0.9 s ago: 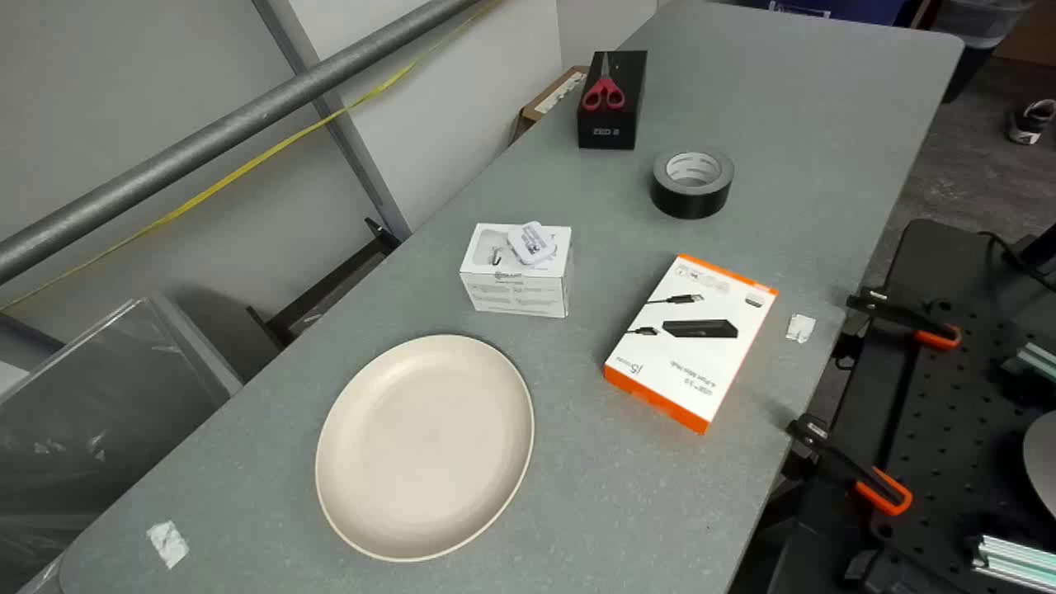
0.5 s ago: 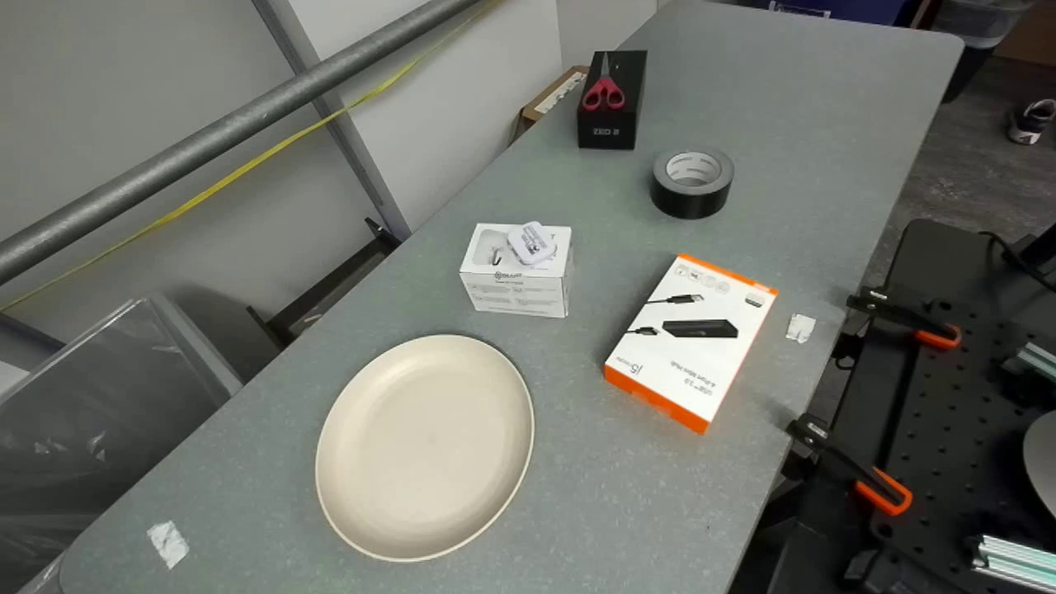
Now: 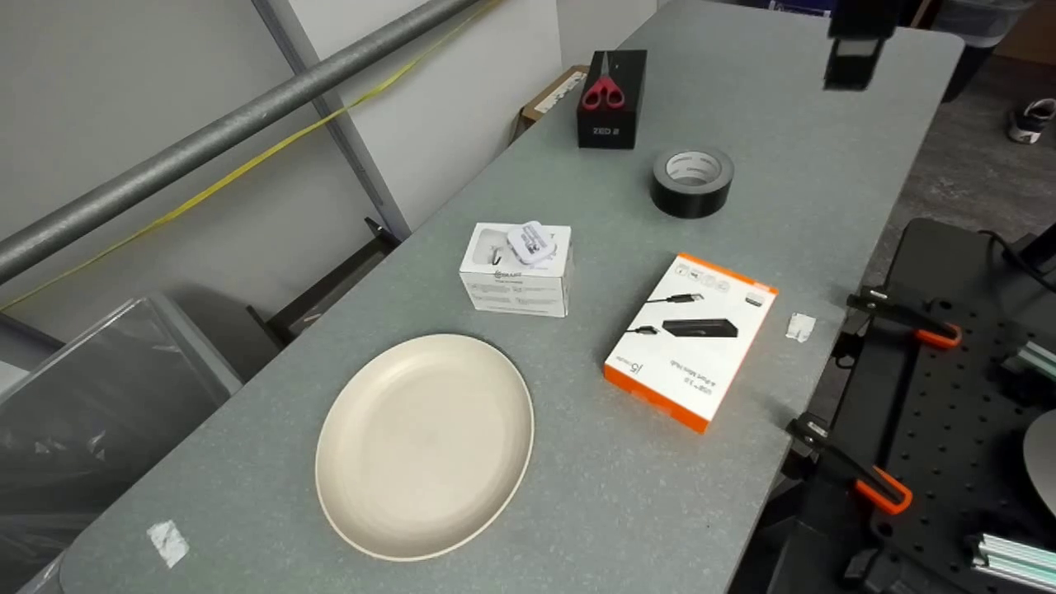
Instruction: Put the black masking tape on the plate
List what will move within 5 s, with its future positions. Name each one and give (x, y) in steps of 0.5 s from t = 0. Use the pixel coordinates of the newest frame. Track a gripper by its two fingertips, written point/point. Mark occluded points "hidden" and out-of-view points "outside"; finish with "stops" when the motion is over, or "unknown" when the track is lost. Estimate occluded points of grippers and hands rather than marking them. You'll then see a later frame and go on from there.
black tape roll: (691, 183) (691, 183) (691, 183) (691, 183) (691, 183) (691, 183) (690, 182) (682, 178) (669, 171) (655, 164) (645, 158)
black robot gripper: (845, 87)/(874, 33) (801, 159)/(840, 98) (769, 174)/(813, 115) (709, 201)/(760, 156) (670, 205)/(723, 168) (648, 200)/(699, 170) (647, 205)/(679, 185) (649, 201)/(662, 188) (636, 197)/(650, 182) (623, 193)/(638, 176) (592, 210)/(607, 192)

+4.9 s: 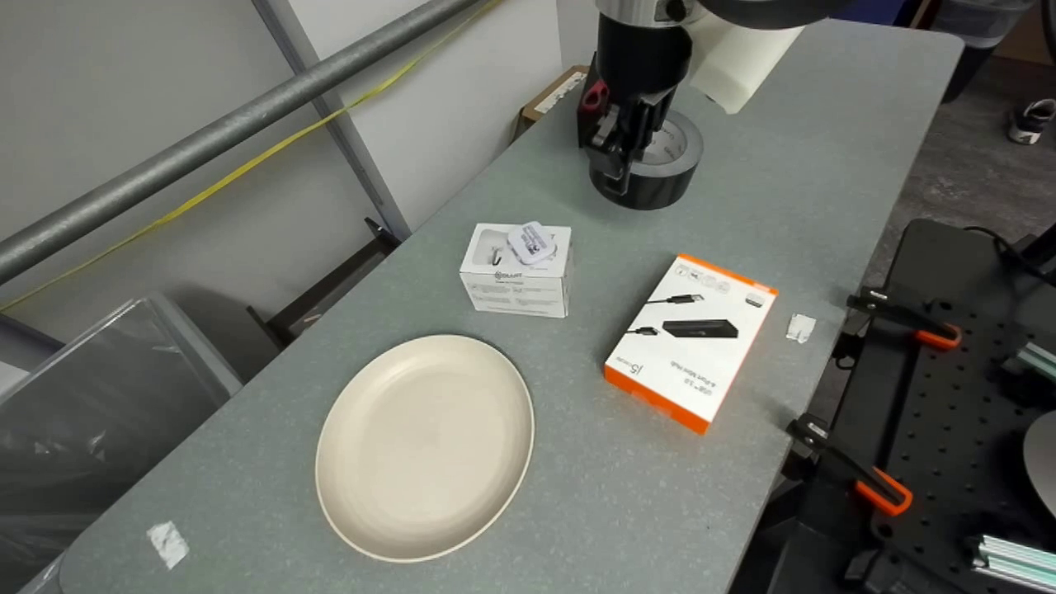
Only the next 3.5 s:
black robot gripper: (614, 190)/(629, 172) (530, 266)/(546, 248) (446, 343)/(464, 325) (387, 415)/(404, 397) (412, 456)/(429, 440) (409, 463)/(424, 448) (389, 472)/(425, 440) (365, 467)/(421, 419)

